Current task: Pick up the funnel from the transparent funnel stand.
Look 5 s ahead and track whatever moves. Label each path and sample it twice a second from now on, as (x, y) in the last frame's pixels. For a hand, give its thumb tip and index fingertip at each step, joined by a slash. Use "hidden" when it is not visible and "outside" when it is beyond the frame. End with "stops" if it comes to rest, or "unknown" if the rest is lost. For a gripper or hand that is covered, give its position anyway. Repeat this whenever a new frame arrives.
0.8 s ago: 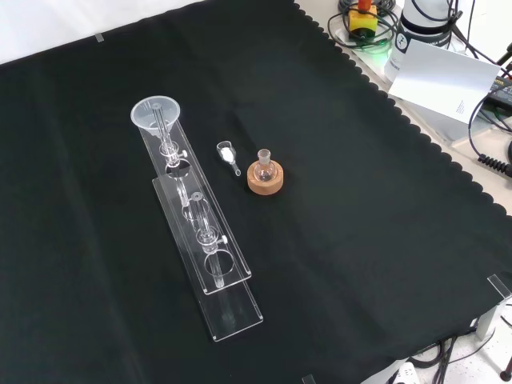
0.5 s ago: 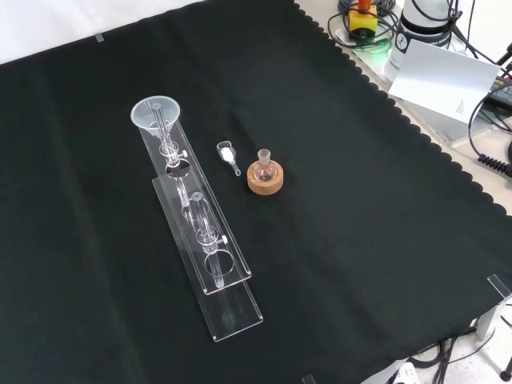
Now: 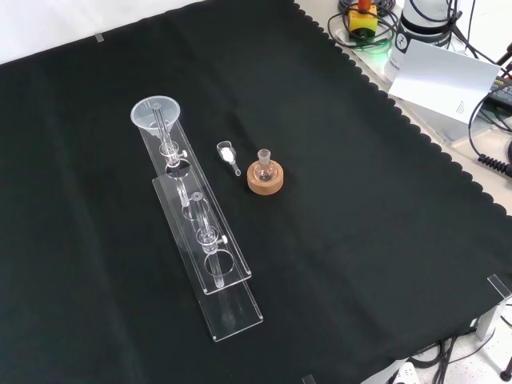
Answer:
white robot hand: outside outside outside outside outside (190, 70)/(111, 63) (194, 78)/(114, 76) (199, 90)/(118, 91) (198, 101)/(117, 104) (197, 110)/(117, 116) (200, 118)/(119, 123)

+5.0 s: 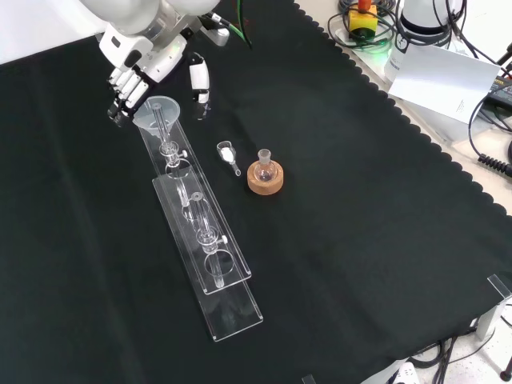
translucent plastic funnel: (158, 122) (158, 122) (158, 122) (158, 122) (158, 122) (158, 122) (160, 121) (162, 120) (163, 111) (163, 90) (163, 69)
white robot hand: (200, 118)/(119, 123) (197, 119)/(117, 125) (194, 118)/(115, 124) (196, 120)/(119, 128) (194, 120)/(116, 128) (192, 119)/(116, 128) (192, 120)/(120, 128) (193, 121)/(123, 129) (193, 114)/(125, 120) (193, 96)/(124, 98) (194, 78)/(122, 75)

